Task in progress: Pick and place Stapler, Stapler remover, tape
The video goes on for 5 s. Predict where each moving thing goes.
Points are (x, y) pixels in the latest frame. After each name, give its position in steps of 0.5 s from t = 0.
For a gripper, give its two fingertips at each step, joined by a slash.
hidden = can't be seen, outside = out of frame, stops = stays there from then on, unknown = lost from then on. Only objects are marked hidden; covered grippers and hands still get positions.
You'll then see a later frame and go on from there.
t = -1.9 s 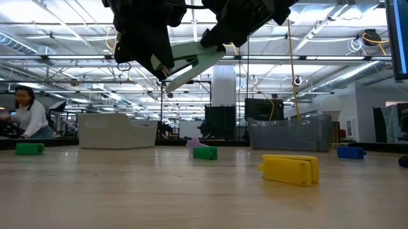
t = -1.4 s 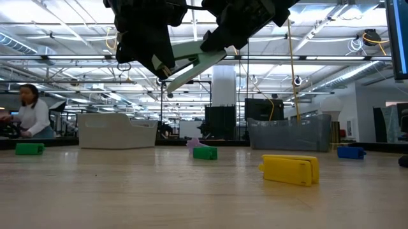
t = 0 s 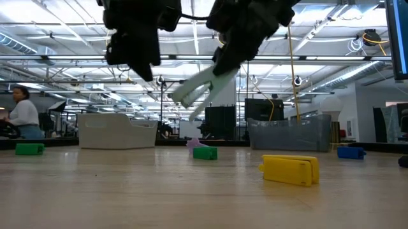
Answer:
pale green stapler: (204, 88) (224, 83) (268, 94) (279, 122) (280, 128) (285, 132) (288, 133) stops
robot's left gripper: (153, 81)/(160, 66) (146, 85)/(154, 76) (152, 84)/(160, 74) (159, 83)/(168, 73) (178, 71)/(186, 59) (181, 69)/(189, 56) (180, 68)/(188, 54) (182, 65)/(191, 49) (183, 64)/(192, 48) (158, 59)/(165, 37) (179, 27)/outside
robot's right gripper: (215, 81)/(211, 86) (233, 77)/(233, 77) (271, 88)/(275, 88) (282, 116)/(286, 115) (284, 124)/(288, 122) (291, 134)/(294, 132) (294, 137)/(297, 135) (294, 137)/(298, 134) (290, 132)/(295, 129) (281, 76)/(282, 78) (361, 30)/(343, 45)

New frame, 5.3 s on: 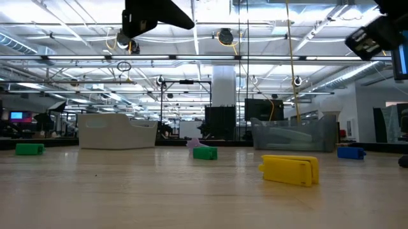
black stapler: (405, 161) (405, 161) (405, 161) (405, 161) (405, 161) (398, 152) (386, 121) (372, 68) (335, 39) (285, 71) (284, 102)
robot's left gripper: (195, 24)/outside (184, 23)/outside (148, 23)/outside (147, 24)/(144, 1) (145, 26)/(142, 3) (148, 21)/outside (137, 25)/(131, 3) (121, 41)/(113, 21) (119, 48)/(111, 30) (116, 55)/(109, 38) (116, 57)/(108, 39)
robot's right gripper: outside/(402, 55) outside outside outside outside outside outside outside (379, 54)/(369, 66) (308, 87)/(310, 90) (303, 113)/(306, 113)

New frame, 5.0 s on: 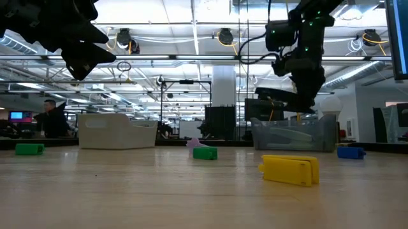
black stapler: (284, 102) (287, 110) (290, 118) (290, 121) (289, 125) (289, 129) (290, 132) (290, 135) stops
robot's right gripper: (303, 113)/(306, 113) (306, 119)/(309, 120) (316, 127)/(318, 127) (313, 133)/(315, 133) (313, 139)/(315, 138) (321, 148)/(323, 147) (316, 151)/(319, 150) (316, 150)/(318, 148) (314, 143)/(316, 142) (318, 119)/(319, 120) (320, 79)/(328, 87)

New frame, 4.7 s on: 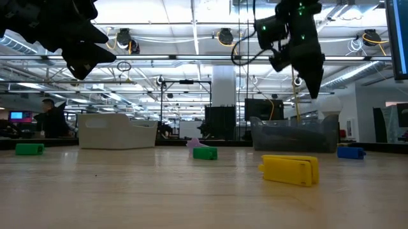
blue staple remover: (351, 153) (351, 153) (351, 153) (351, 153) (351, 153) (351, 153) (351, 153) (351, 153) (351, 153) (352, 153) (340, 142)
robot's right gripper: (316, 101)/(318, 103) (331, 77)/(339, 84) (333, 82)/(339, 85) (346, 121)/(354, 121) (336, 139)/(346, 140) (341, 147)/(351, 148) (352, 156)/(362, 156) (353, 167)/(365, 167) (350, 167)/(362, 168) (349, 168)/(362, 168) (355, 168)/(362, 168)

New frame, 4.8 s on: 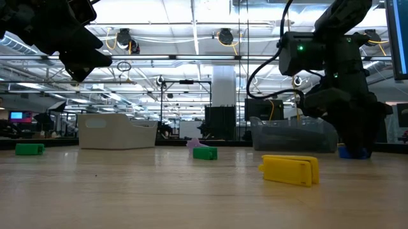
blue staple remover: (353, 153) (326, 129) (306, 110) (302, 103) (317, 119) (321, 130) (321, 131) (320, 131) (319, 132) (318, 132) hidden
robot's right gripper: (352, 168)/(361, 168) (350, 164)/(354, 164) (290, 103)/(294, 106) (299, 113)/(303, 114) (317, 128)/(320, 128) (320, 139)/(323, 139) (319, 139)/(323, 138) (312, 136)/(316, 136) (313, 134)/(317, 134) (316, 137)/(319, 137) (313, 137)/(320, 137)

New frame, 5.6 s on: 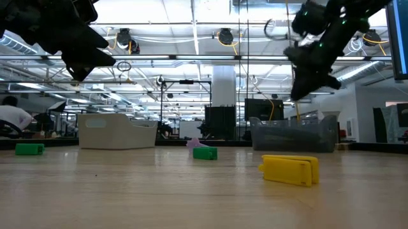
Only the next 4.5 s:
robot's left gripper: (116, 60)/(108, 44) (120, 49)/(113, 31) (126, 30)/(119, 8) (129, 24)/(126, 1) (91, 25)/(93, 5) (44, 77)/(38, 71) (73, 80)/(63, 78) (69, 78)/(60, 77) (35, 112)/(22, 116) (22, 135)/(3, 138)
robot's right gripper: (292, 103)/(294, 105) (295, 65)/(296, 65) (307, 71)/(307, 71) (309, 77)/(309, 77) (313, 83)/(313, 83) (310, 87)/(310, 87) stops

